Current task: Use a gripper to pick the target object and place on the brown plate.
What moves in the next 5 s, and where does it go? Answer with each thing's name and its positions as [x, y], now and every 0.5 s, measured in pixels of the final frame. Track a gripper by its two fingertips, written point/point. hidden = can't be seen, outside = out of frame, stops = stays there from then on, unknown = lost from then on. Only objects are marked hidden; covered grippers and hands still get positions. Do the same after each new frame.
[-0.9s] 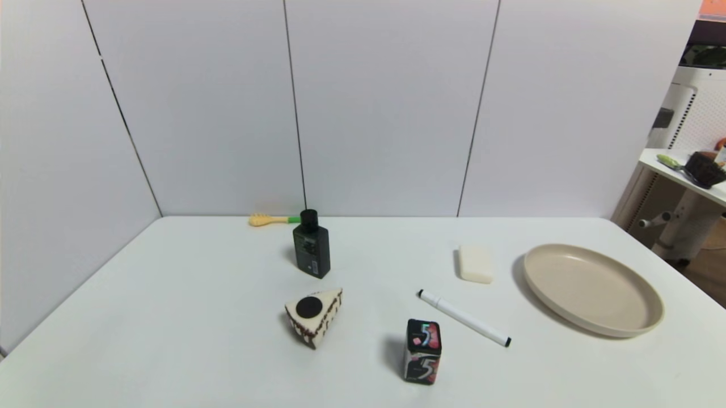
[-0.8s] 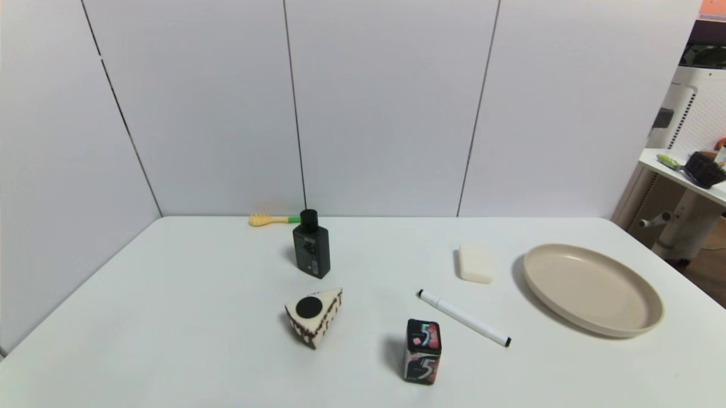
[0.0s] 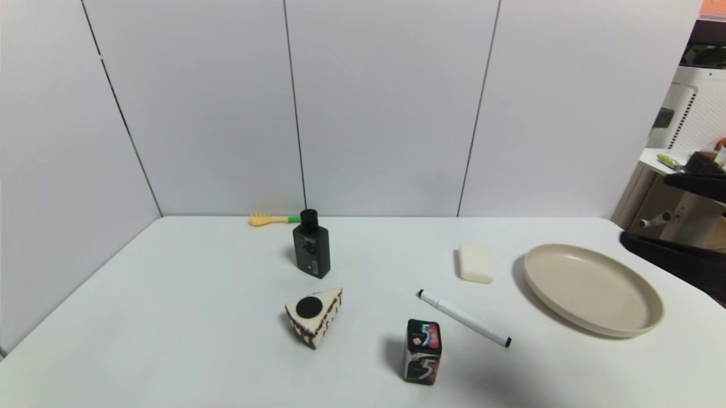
dark green bottle: [312, 246] [312, 246] [312, 246] [312, 246] [312, 246] [312, 246] [312, 246] [315, 245] [324, 230] [369, 197] [499, 192]
black gripper: [621, 237]/[665, 179] [506, 239]/[542, 196] [391, 240]/[419, 213] [312, 243]/[336, 227] [305, 248]/[333, 234] [293, 252]/[325, 238] [295, 252]/[317, 241] [303, 250]/[317, 242] [313, 236]/[325, 228] [359, 203]/[370, 195] [493, 195]/[500, 187]

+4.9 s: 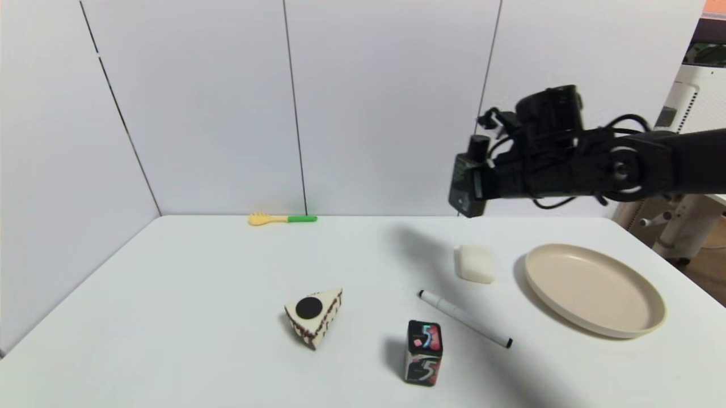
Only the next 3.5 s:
dark green bottle: [468, 180] [582, 226] [588, 240] [585, 253] [585, 258] stops
black gripper: [463, 184]/[472, 176] [575, 228]/[577, 219] [573, 241]/[585, 229] [563, 252]/[586, 236] [581, 257]/[615, 242] outside outside outside

